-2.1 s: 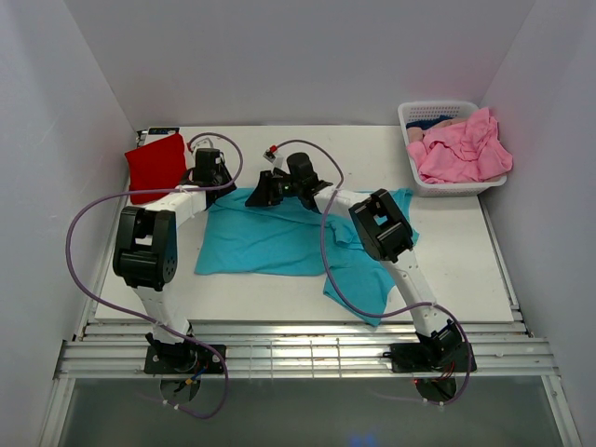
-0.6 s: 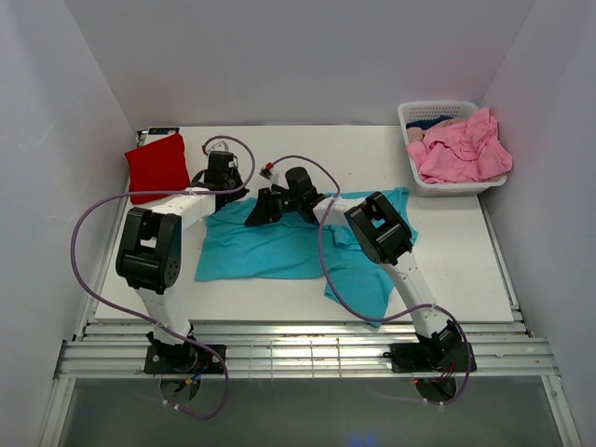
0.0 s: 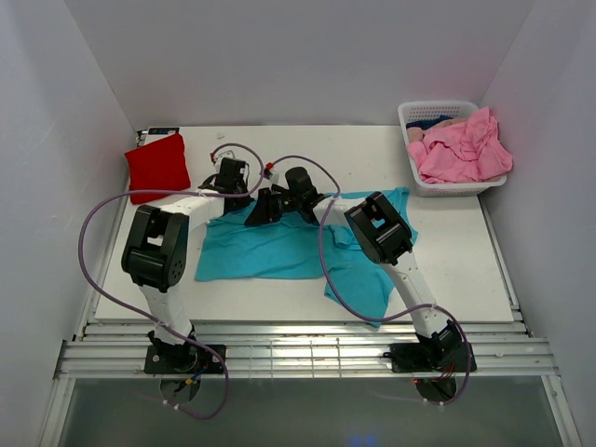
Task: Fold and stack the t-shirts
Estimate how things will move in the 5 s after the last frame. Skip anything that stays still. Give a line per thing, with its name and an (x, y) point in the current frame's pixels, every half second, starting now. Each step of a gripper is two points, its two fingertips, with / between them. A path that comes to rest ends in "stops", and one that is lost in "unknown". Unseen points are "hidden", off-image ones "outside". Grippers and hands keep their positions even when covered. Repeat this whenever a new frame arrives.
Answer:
robot's left gripper: (245, 202)/(245, 202) (245, 203)/(245, 203) (238, 200)/(238, 200) (238, 199)/(238, 199) (223, 197)/(223, 197) (216, 188)/(216, 188) (210, 200)/(210, 200) (206, 222)/(206, 222) (211, 206)/(211, 206) (216, 211)/(216, 211) (218, 211)/(218, 211)
robot's right gripper: (244, 223)/(248, 222) (245, 225)/(248, 224) (247, 233)/(250, 233) (232, 203)/(235, 202) (227, 209)/(228, 208) (234, 213)/(236, 213) (238, 218)/(240, 218) (238, 218)/(240, 218) (239, 209)/(242, 208) (308, 176)/(308, 176) (364, 200)/(364, 200)

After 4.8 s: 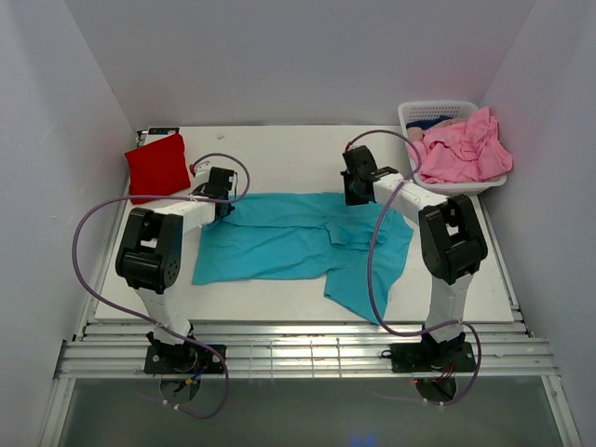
teal t-shirt: (308, 246) (308, 244) (305, 238) (307, 223) stops
robot's left gripper: (219, 211)/(219, 211) (216, 210)/(216, 210) (213, 203)/(213, 203) (217, 189)/(217, 189) (247, 149)/(263, 146) (310, 170)/(318, 170) (326, 180)/(333, 181) (329, 182)/(336, 183) (328, 188)/(336, 189) (333, 197)/(340, 198) (335, 203)/(341, 204)
robot's right gripper: (351, 201)/(351, 201) (369, 203)/(369, 203) (374, 201)/(374, 201) (373, 188)/(373, 188) (375, 179)/(381, 179) (365, 217)/(369, 217) (364, 214)/(368, 214) (364, 211)/(369, 210) (365, 214)/(370, 213) (365, 203)/(370, 203) (365, 212)/(370, 211)

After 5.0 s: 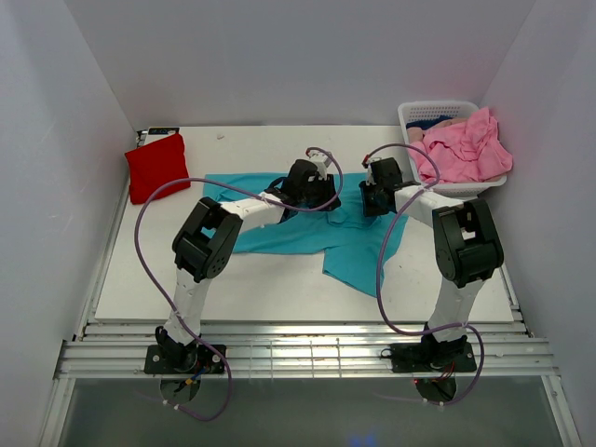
robot's left gripper: (334, 203)/(341, 204) (333, 206)/(340, 207) (272, 204)/(289, 203) (209, 257)/(228, 252) (192, 256)/(209, 248) (189, 255)/(206, 246) (189, 249)/(203, 241) (192, 248)/(201, 242) (194, 247)/(199, 244) (196, 246)/(197, 246) (198, 245)/(198, 245)
robot's right gripper: (365, 213)/(370, 212) (369, 217)/(374, 217) (372, 232)/(380, 231) (380, 267)/(391, 266) (380, 269)/(392, 268) (378, 273)/(389, 272) (378, 277)/(389, 276) (375, 286)/(387, 285) (375, 280)/(378, 280) (375, 283)/(375, 283) (374, 265)/(374, 265)

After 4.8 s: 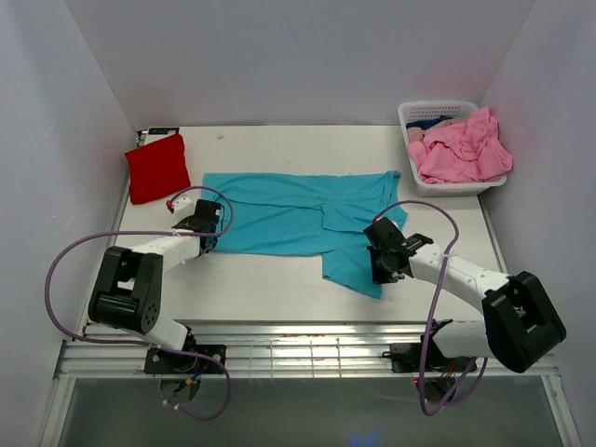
teal t-shirt: (307, 223) (307, 216) (307, 208) (307, 202) stops
robot's left gripper: (197, 246)/(197, 246) (206, 226)/(206, 226) (205, 210)/(205, 210) (205, 196)/(205, 196) (203, 196)/(203, 196) (200, 199)/(200, 199) (202, 188)/(202, 188) (207, 192)/(207, 192) (207, 182)/(207, 182) (183, 166)/(207, 155) (261, 179)/(261, 179)
robot's right gripper: (378, 281)/(378, 281) (367, 241)/(367, 241) (377, 207)/(377, 207) (378, 190)/(378, 190) (382, 185)/(382, 185) (385, 187)/(385, 187) (386, 189)/(386, 189) (386, 189)/(386, 189) (387, 189)/(387, 189) (389, 149)/(407, 148) (354, 200)/(366, 199)

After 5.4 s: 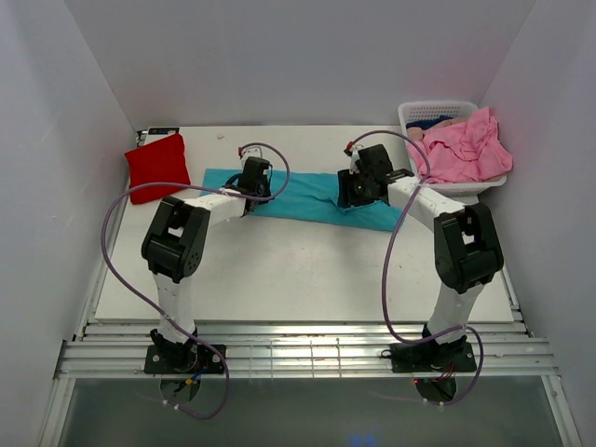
robot's left gripper: (265, 194)/(265, 194) (266, 194)/(266, 194) (265, 193)/(265, 193) (262, 200)/(262, 200) (265, 203)/(265, 203) (323, 192)/(323, 192) (335, 202)/(335, 202) (332, 212)/(332, 212) (331, 214)/(331, 214) (331, 212)/(331, 212) (313, 180)/(314, 180)
robot's right gripper: (339, 204)/(351, 202) (336, 208)/(347, 206) (344, 208)/(345, 208) (340, 177)/(341, 177) (342, 174)/(355, 171) (364, 179)/(364, 179) (357, 201)/(357, 201) (356, 198)/(356, 198) (356, 178)/(356, 178) (360, 164)/(360, 164) (366, 164)/(366, 164)

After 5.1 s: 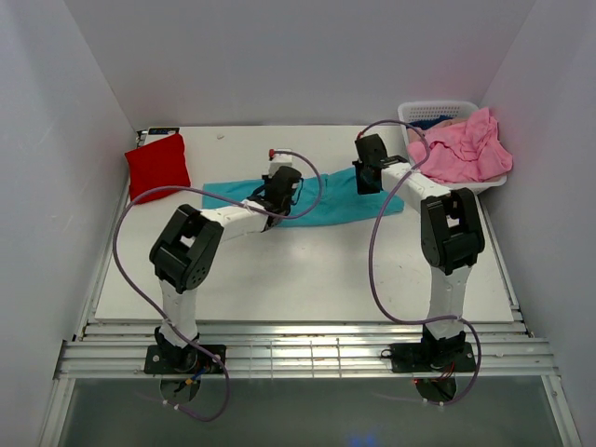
teal t-shirt: (304, 199) (304, 199) (297, 197) (296, 205) (298, 214) (299, 224) stops
robot's left gripper: (278, 189)/(278, 189) (245, 202)/(245, 202) (243, 216)/(243, 216) (256, 248)/(256, 248) (280, 269)/(280, 269) (321, 273)/(321, 273) (342, 212)/(342, 212) (309, 185)/(309, 185) (320, 181)/(320, 181) (318, 184)/(318, 184) (316, 183)/(316, 183)
robot's right gripper: (366, 190)/(366, 190) (365, 201)/(365, 201) (358, 189)/(358, 189) (352, 175)/(352, 175) (335, 167)/(335, 167) (322, 164)/(322, 164) (358, 143)/(359, 143) (325, 233)/(325, 233) (316, 274)/(316, 274) (308, 297)/(308, 297) (298, 303)/(298, 303)

